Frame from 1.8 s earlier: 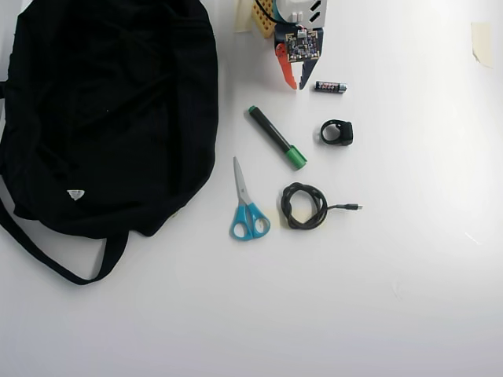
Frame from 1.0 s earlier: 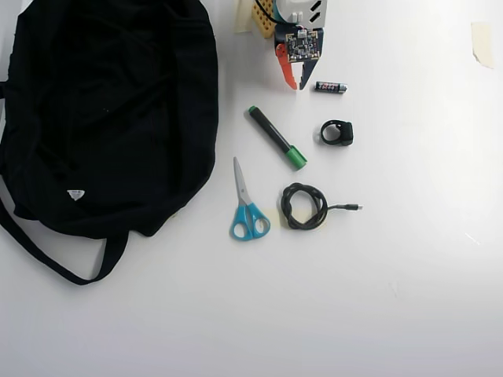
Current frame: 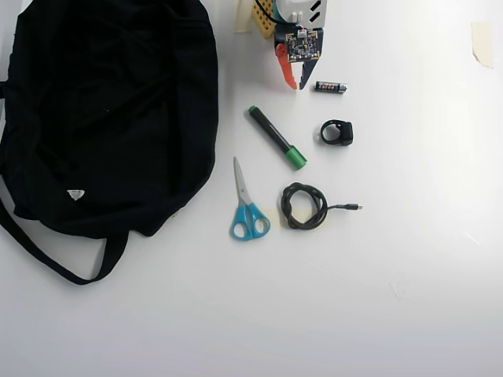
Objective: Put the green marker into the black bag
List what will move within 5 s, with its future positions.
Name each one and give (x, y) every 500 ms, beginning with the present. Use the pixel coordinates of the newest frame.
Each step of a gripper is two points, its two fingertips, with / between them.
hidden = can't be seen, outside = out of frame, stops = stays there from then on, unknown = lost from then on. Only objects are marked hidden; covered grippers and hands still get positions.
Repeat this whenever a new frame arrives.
gripper: (302, 90)/(302, 90) (308, 102)/(308, 102) (323, 109)/(323, 109) (325, 137)/(325, 137) (330, 185)/(330, 185) (335, 219)/(335, 219) (322, 222)/(322, 222) (313, 177)/(313, 177) (309, 141)/(309, 141) (309, 130)/(309, 130) (312, 129)/(312, 129)

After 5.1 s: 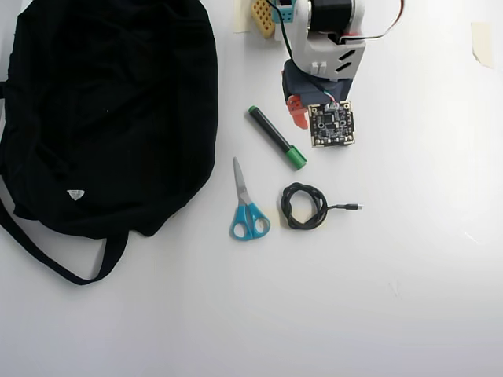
gripper: (313, 129)/(313, 129) (299, 120)/(299, 121) (293, 126)/(293, 126) (291, 128)/(286, 133) (286, 127)/(278, 136) (282, 126)/(274, 135) (284, 128)/(273, 140) (287, 128)/(277, 140) (288, 129)/(279, 141) (288, 131)/(282, 138) (288, 131)/(284, 136)

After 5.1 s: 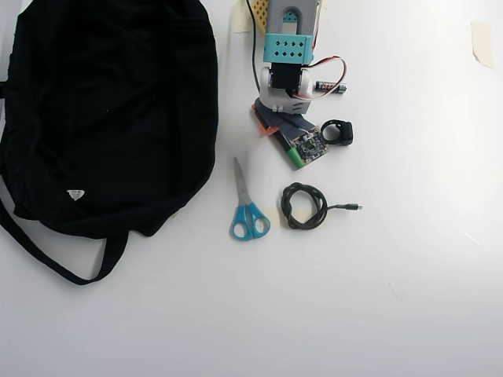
green marker: (281, 137) (281, 137) (281, 137) (281, 132) (277, 117) (257, 103) (214, 86) (148, 66) (114, 68) (136, 82) (136, 82)
gripper: (288, 131)/(284, 136) (288, 131)/(285, 134) (288, 131)/(285, 134) (288, 133)/(285, 137) (290, 116)/(286, 119) (278, 105)/(273, 109) (241, 102)/(236, 103) (190, 102)/(185, 102) (141, 109)/(136, 107) (154, 89)/(152, 88) (284, 84)/(284, 84)

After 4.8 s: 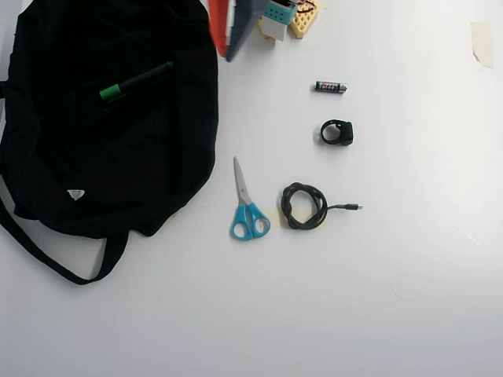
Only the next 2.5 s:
gripper: (232, 86)/(232, 86) (304, 90)/(304, 90) (301, 93)/(301, 93) (299, 88)/(299, 88) stops

